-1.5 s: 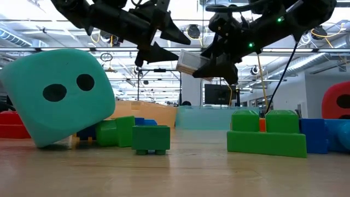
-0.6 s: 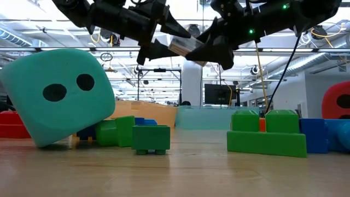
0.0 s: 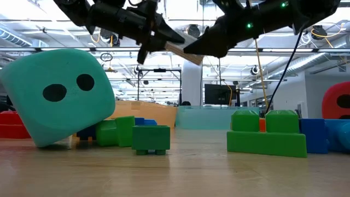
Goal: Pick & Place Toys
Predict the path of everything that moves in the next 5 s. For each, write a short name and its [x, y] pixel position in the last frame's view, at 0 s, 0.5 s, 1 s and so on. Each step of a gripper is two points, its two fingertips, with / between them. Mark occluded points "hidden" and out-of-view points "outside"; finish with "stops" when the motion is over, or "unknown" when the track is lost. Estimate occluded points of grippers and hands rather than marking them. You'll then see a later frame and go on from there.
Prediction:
robot's left gripper: [181, 43]/[183, 39] [124, 40]/[127, 39] [87, 88]/[90, 88] [78, 94]/[88, 92] [82, 93]/[96, 89] [98, 77]/[109, 67] [88, 74]/[103, 70] [96, 83]/[101, 82] [94, 100]/[94, 100] [81, 100]/[81, 100] [84, 85]/[85, 84]
robot's right gripper: [188, 51]/[196, 45] [208, 40]/[214, 38] [212, 44]/[217, 44] stops

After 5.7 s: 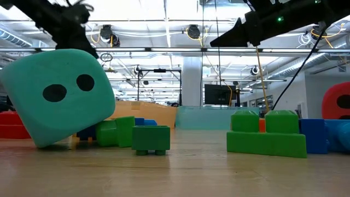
red foam die: [347, 111] [347, 111] [347, 111] [347, 111] [347, 111] [347, 111] [347, 111] [347, 111] [344, 111] [332, 112] [328, 112]
orange toy block: [259, 129] [259, 129] [259, 129] [259, 129] [259, 129] [259, 129] [259, 129] [259, 129] [257, 129] [249, 129] [249, 129]
robot's left gripper: [99, 58]/[99, 57] [88, 37]/[87, 36] [79, 43]/[79, 43] [77, 38]/[77, 37] stops
robot's right gripper: [212, 43]/[216, 43] [212, 41]/[216, 42] [212, 40]/[216, 41] [211, 36]/[214, 40] [230, 92]/[229, 93] [220, 93]/[217, 96] outside/[199, 10] [322, 15]/[271, 25] outside outside/[339, 71] outside/[333, 96]

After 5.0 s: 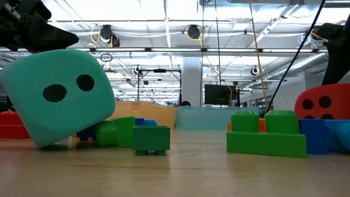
red foam die: [328, 112] [326, 112] [329, 80] [249, 40] [194, 26] [175, 28] [173, 22] [174, 13] [175, 4] [170, 1] [162, 2]
robot's left gripper: [78, 40]/[77, 38] [78, 40]/[77, 38] [78, 40]/[77, 38] [78, 40]/[77, 38] [79, 27]/[78, 24] [92, 34]/[89, 25] [119, 30]/[113, 11] [156, 14]/outside outside outside outside
robot's right gripper: outside/[333, 96] outside/[346, 105] outside/[341, 59] outside/[264, 8] [202, 14]/[200, 20] [187, 28]/[187, 33] [187, 11]/[186, 17] [187, 2]/[186, 9] outside/[187, 1] [187, 4]/[186, 9] [190, 1]/[188, 8]

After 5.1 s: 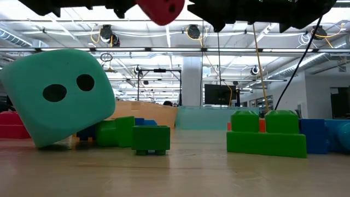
red foam die: [161, 3] [153, 47] [145, 91] hidden hidden hidden hidden hidden hidden hidden hidden
teal foam die: [58, 96] [58, 96] [58, 96] [58, 96] [58, 96] [58, 96] [58, 96] [62, 97] [81, 102] [97, 106] [84, 103]
light green single-stud block: [116, 132] [116, 132] [116, 132] [116, 132] [116, 132] [116, 132] [116, 132] [121, 132] [149, 131] [171, 130] [171, 130]
robot's left gripper: outside [148, 63]/[152, 63] [143, 97]/[147, 100] [140, 89]/[151, 97] [133, 41]/[138, 32] [86, 1]/outside [51, 69]/[19, 34] [70, 96]/[43, 64] [83, 104]/[55, 69] [86, 107]/[74, 88] [87, 100]/[77, 85]
robot's right gripper: [190, 0]/[189, 8] [191, 1]/[189, 8] [191, 5]/[189, 12] [191, 6]/[189, 13] [192, 3]/[189, 11] [192, 1]/[190, 10] outside outside outside outside/[192, 0] outside/[192, 3]

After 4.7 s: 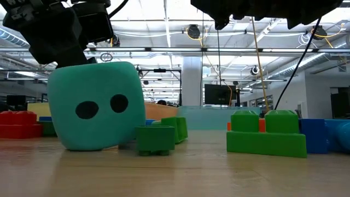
teal foam die: [96, 106] [77, 101] [94, 43] [115, 7] [126, 7] [122, 16] [118, 15] [122, 54] [123, 84] [125, 98] [126, 103]
robot's left gripper: [85, 106]/[74, 90] [89, 82]/[79, 68] [99, 38]/[91, 23] outside outside [110, 10]/[113, 6] [109, 6]/[113, 4] [118, 42]/[121, 44] [122, 74]/[124, 78] [123, 89]/[124, 94] [126, 94]/[127, 99]

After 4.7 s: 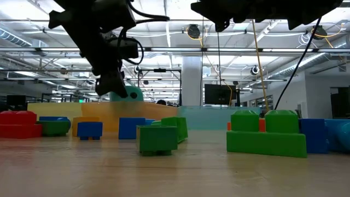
teal foam die: [126, 101] [126, 104] [126, 106] [126, 109] [128, 112] stops
blue toy block: [55, 125] [55, 125] [55, 125] [55, 125] [55, 125] [55, 125] [55, 125] [56, 125] [85, 95] [142, 40] [162, 35]
robot's left gripper: [126, 90]/[128, 95] [126, 95]/[127, 100] [126, 99]/[127, 103] [125, 94]/[129, 104] [109, 72]/[108, 66] [48, 109]/[37, 109] [62, 118]/[45, 123] [59, 131]/[42, 137] [75, 109]/[69, 110] [154, 37]/[155, 33] [166, 44]/[167, 40]
robot's right gripper: outside/[192, 7] outside/[192, 7] outside/[192, 7] outside/[192, 7] [197, 1]/[192, 9] [197, 0]/[192, 9] outside/[192, 8] [197, 0]/[192, 9] [197, 2]/[192, 11] [190, 36]/[191, 41] [174, 22]/[175, 33]

